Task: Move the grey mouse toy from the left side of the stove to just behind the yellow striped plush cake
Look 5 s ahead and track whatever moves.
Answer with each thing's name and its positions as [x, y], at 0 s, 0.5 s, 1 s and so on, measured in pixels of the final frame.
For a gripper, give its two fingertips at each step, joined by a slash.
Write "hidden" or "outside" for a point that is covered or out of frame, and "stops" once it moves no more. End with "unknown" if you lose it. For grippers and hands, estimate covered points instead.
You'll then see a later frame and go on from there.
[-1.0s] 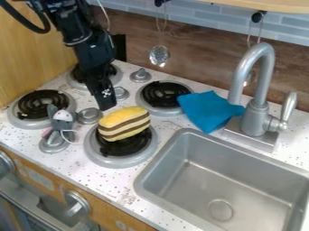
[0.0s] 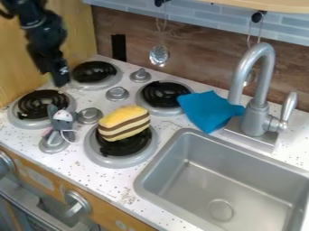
grey plush mouse: [61, 123] [61, 123] [61, 124] [62, 124] [63, 122] [61, 117] [64, 104] [71, 94] [77, 94] [94, 96] [102, 101]
black robot gripper: [63, 85]/[45, 72] [52, 109]/[38, 97] [57, 122]/[47, 110] [61, 128]/[54, 118] [62, 129]/[57, 123] [59, 125]/[55, 119] [62, 110]/[58, 105] [69, 100]/[65, 95] [76, 99]/[72, 95] [97, 101]/[93, 98] [106, 105]/[101, 101]

